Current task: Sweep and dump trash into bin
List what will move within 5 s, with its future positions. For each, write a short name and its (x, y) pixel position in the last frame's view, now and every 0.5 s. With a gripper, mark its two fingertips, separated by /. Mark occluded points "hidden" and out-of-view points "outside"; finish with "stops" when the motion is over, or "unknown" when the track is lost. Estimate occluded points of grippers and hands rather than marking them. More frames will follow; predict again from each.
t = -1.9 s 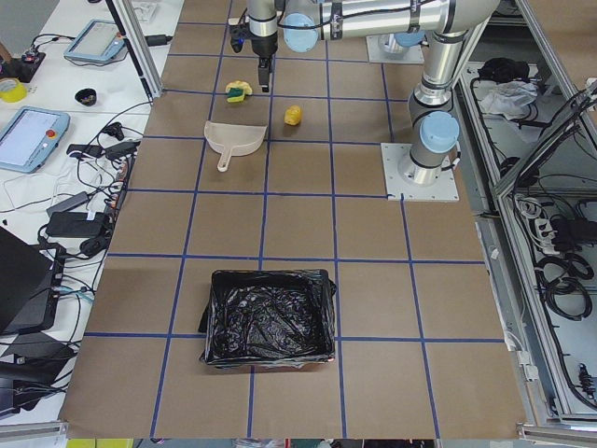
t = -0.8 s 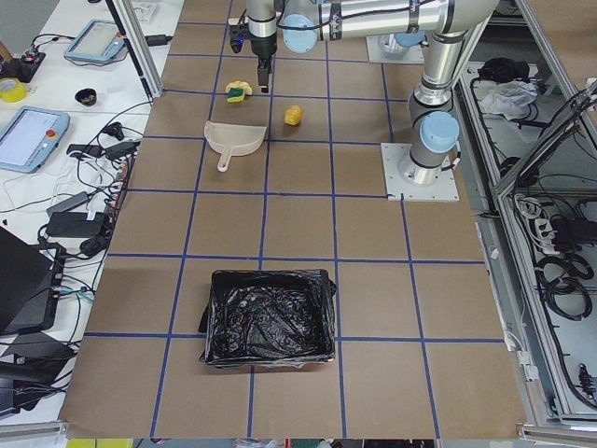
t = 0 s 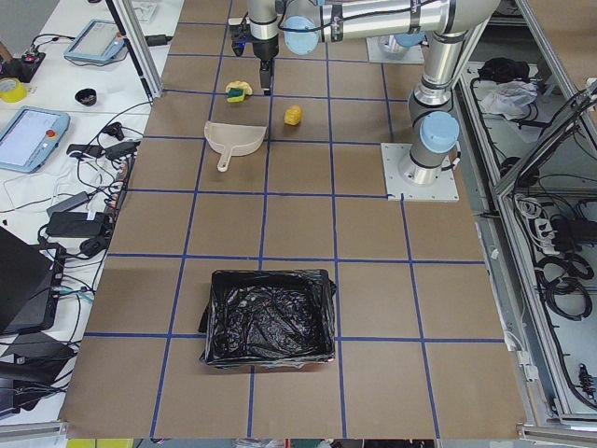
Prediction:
robot's left gripper: (267, 95)/(270, 77) (269, 108)/(261, 91) (265, 122)/(246, 110) (260, 131)/(237, 122) (241, 133)/(217, 127) (226, 140)/(200, 135) (227, 145)/(202, 142) (231, 150)/(208, 149) (238, 153)/(217, 154) (236, 155)/(219, 156) (229, 157)/(221, 157)
robot's right gripper: outside outside outside outside outside (273, 7)/outside (280, 9)/outside (278, 11)/outside (283, 20)/(279, 9) (281, 21)/(278, 11) (278, 23)/(274, 12)

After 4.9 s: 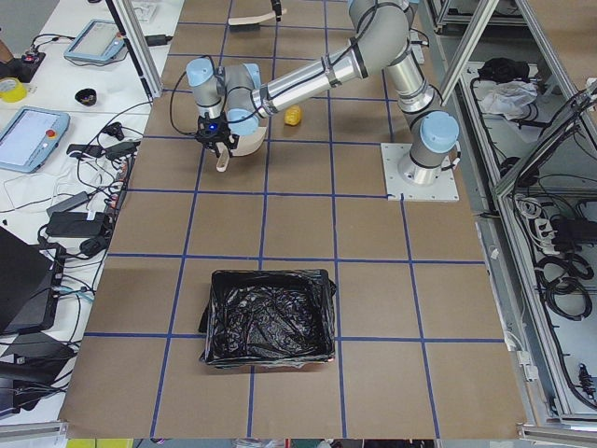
beige dustpan: (234, 140) (234, 141) (234, 140) (233, 138) (236, 134) (233, 129) (229, 125) (231, 122) stops
beige hand brush with black bristles: (254, 21) (254, 21) (254, 21) (254, 21) (254, 21) (252, 21) (250, 21) (251, 35) (252, 51) (251, 62) (251, 72)
robot's left gripper: (232, 157)/(219, 157) (231, 159)/(223, 159) (231, 159)/(222, 159) (229, 156)/(220, 156) (232, 151)/(223, 151) (229, 141)/(220, 142) (224, 136)/(215, 137) (226, 134)/(217, 134) stops
robot's right gripper: (278, 22)/(274, 11) (278, 22)/(275, 12) (278, 22)/(275, 13) (278, 22)/(275, 14) (277, 20)/(276, 16) (276, 17)/(275, 14) (275, 22)/(274, 19) (273, 33)/(273, 30) (272, 49)/(273, 45) (273, 68)/(273, 64) (275, 77)/(275, 73)

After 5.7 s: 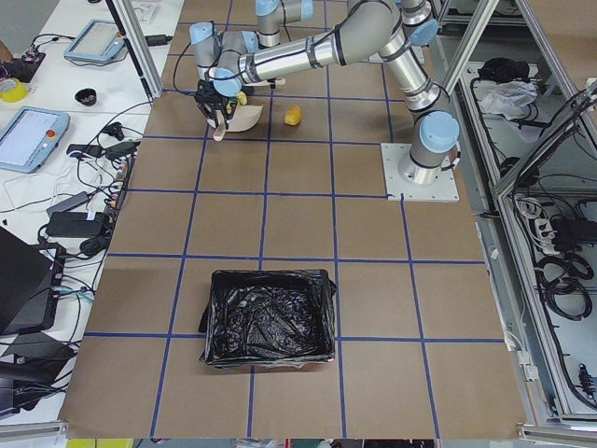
beige dustpan: (234, 119) (234, 118) (234, 118) (234, 118) (233, 119) (236, 121) (249, 128) (263, 135) (278, 141) (285, 143) (290, 146)
beige hand brush with black bristles: (250, 85) (252, 91) (254, 96) (253, 90) (249, 71) (251, 59) (266, 65) (282, 70) (298, 77) (302, 89) (305, 102)
pale yellow curved food piece: (236, 96) (235, 103) (235, 110) (234, 113) (232, 114) (235, 117) (249, 125) (263, 132) (279, 138) (285, 140) (290, 141)
yellow and green sponge piece: (232, 102) hidden hidden hidden hidden hidden hidden hidden (274, 144) (281, 145) (286, 146)
robot's left gripper: (227, 130)/(219, 130) (227, 129)/(219, 130) (227, 129)/(219, 129) (227, 126)/(219, 126) (223, 123)/(215, 122) (221, 139)/(213, 139) (237, 162)/(228, 161) (261, 161)/(252, 161) (283, 158)/(274, 159) (295, 160)/(286, 161) (297, 160)/(288, 161)
robot's right gripper: (273, 89)/(274, 85) (276, 98)/(277, 95) (280, 104)/(282, 101) (274, 99)/(275, 95) (266, 77)/(268, 74) (269, 62)/(270, 59) (288, 64)/(289, 61) (307, 68)/(308, 64) (317, 78)/(318, 74) (328, 90)/(329, 86) (335, 98)/(336, 94)

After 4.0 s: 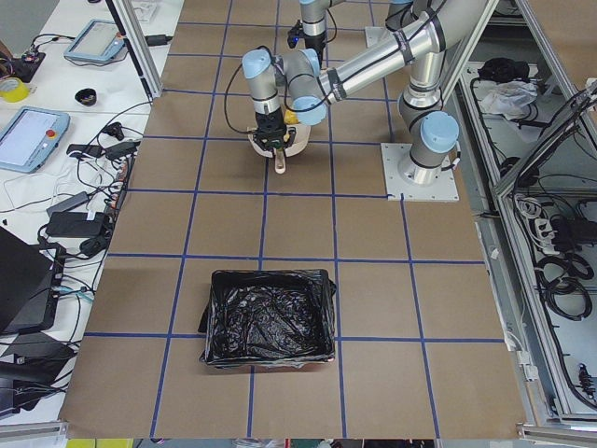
beige dustpan: (280, 141) (285, 143) (290, 146) (294, 146) (292, 142) (291, 137) (290, 133) (288, 130) (285, 132) (289, 148) (297, 170)
beige hand brush with black bristles: (298, 77) (302, 90) (305, 102) (308, 113) (307, 116) (306, 119) (306, 120) (306, 110) (309, 90) (294, 69) (269, 48)
pale yellow curved food piece: (281, 138) (285, 140) (290, 141) (294, 142) (292, 138) (291, 134) (290, 130) (288, 128) (285, 131) (290, 148) (300, 171)
yellow and green sponge piece: (276, 144) (281, 145) (286, 146) (290, 147) hidden hidden hidden hidden hidden hidden hidden
robot's left gripper: (284, 158)/(276, 159) (295, 160)/(287, 161) (297, 161)/(288, 161) (297, 161)/(289, 162) (296, 156)/(287, 157) (294, 151)/(286, 151) (291, 145)/(282, 145) (288, 142)/(279, 142) (285, 148)/(276, 147) (275, 156)/(266, 155) (276, 183)/(266, 181)
robot's right gripper: (318, 79)/(319, 75) (329, 91)/(329, 86) (335, 99)/(336, 95) (332, 110)/(333, 106) (330, 123)/(331, 119) (331, 127)/(331, 123) (328, 124)/(329, 120) (331, 109)/(331, 105) (334, 91)/(334, 86) (318, 72)/(319, 68) (294, 52)/(294, 48)

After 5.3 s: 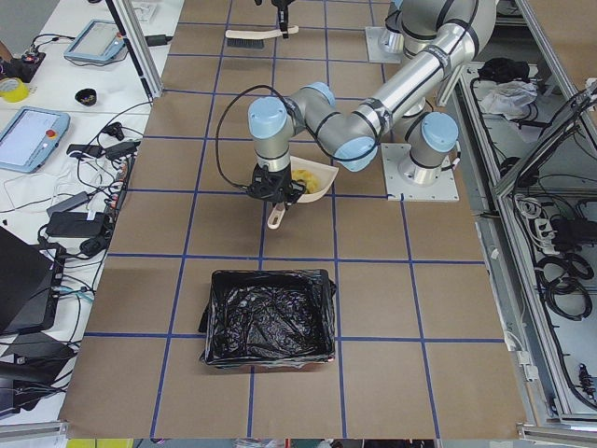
beige dustpan: (302, 182) (305, 227) (307, 272) (308, 313) (302, 340) (289, 349) (276, 358) (261, 359) (254, 353) (258, 350) (265, 348)
beige hand brush with black bristles: (256, 36) (252, 25) (248, 14) (247, 8) (255, 19) (254, 17) (253, 14) (254, 16) stops
orange-yellow toy potato: (300, 176) (303, 220) (305, 264) (307, 304) (305, 329) (297, 338) (288, 347) hidden (271, 300) stops
pale yellow curved food piece: (306, 184) (309, 229) (311, 275) (313, 316) (309, 343) (299, 351) (289, 359) (275, 356) (274, 340) (280, 330) (287, 323)
yellow and green sponge piece: (296, 188) (298, 235) (300, 282) (302, 325) (300, 351) hidden hidden hidden (262, 347) hidden hidden
robot's left gripper: (287, 208)/(276, 206) (294, 251)/(283, 247) (292, 308)/(280, 304) (290, 360)/(276, 356) (288, 386)/(273, 382) (281, 398)/(267, 395) (270, 408)/(255, 405) (257, 407)/(241, 404) (241, 392)/(225, 388) (245, 385)/(229, 381) (246, 383)/(231, 379)
robot's right gripper: (285, 39)/(286, 35) (279, 20)/(279, 16) (272, 6)/(272, 3) (271, 10)/(271, 7) (280, 17)/(280, 14) (279, 14)/(279, 11) (277, 13)/(277, 10) (278, 18)/(278, 15) stops

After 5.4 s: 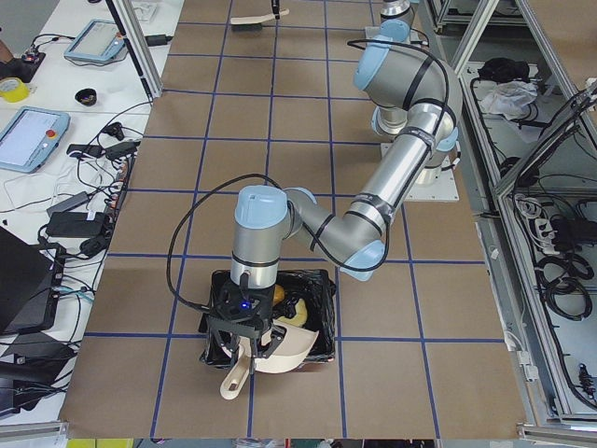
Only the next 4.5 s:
beige dustpan: (271, 347) (272, 274) (273, 202) (267, 146) (250, 137) (232, 130) (218, 130) (211, 136) (222, 133) (232, 137)
robot's left gripper: (252, 371)/(236, 367) (255, 315)/(240, 311) (247, 220)/(233, 217) (245, 165)/(232, 162) (225, 143)/(213, 142) (217, 143)/(207, 143) (210, 149)/(201, 149) (209, 155)/(200, 156) (219, 151)/(210, 152) (226, 154)/(217, 155)
robot's right gripper: (277, 20)/(277, 14) (275, 19)/(275, 10) (270, 14)/(270, 1) (270, 4)/outside outside outside outside outside outside outside

